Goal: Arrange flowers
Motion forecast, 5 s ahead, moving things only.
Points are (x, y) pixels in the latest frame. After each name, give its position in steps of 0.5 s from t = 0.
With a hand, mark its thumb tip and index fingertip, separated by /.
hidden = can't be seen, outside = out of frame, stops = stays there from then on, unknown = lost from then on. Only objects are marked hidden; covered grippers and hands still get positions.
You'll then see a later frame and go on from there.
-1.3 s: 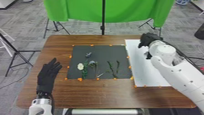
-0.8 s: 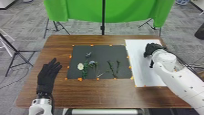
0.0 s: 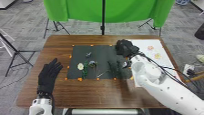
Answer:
blue-gray flower head: hidden (107, 62) (103, 69) (102, 71) stops
peach daisy with yellow centre: (158, 56) (158, 56) (158, 56) (158, 56) (155, 56) (141, 57) (128, 58) (117, 59) (114, 60) (113, 61) (112, 63)
right hand: (118, 54)/(117, 50) (107, 63)/(107, 60) (104, 65)/(106, 61) (119, 55)/(122, 50) (151, 51)/(157, 46) (139, 54)/(143, 50) (127, 57)/(129, 54) (117, 59)/(118, 56) (119, 56)/(121, 53) (133, 52)/(135, 46) (143, 49)/(146, 42)

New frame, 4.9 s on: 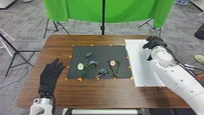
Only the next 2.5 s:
pink flower head: hidden hidden (132, 58) (127, 65) (124, 68) (123, 68)
right hand: (143, 48)/(147, 41) (139, 53)/(141, 48) (135, 57)/(136, 54) (128, 66)/(129, 63) (123, 68)/(126, 65) (134, 58)/(129, 50)

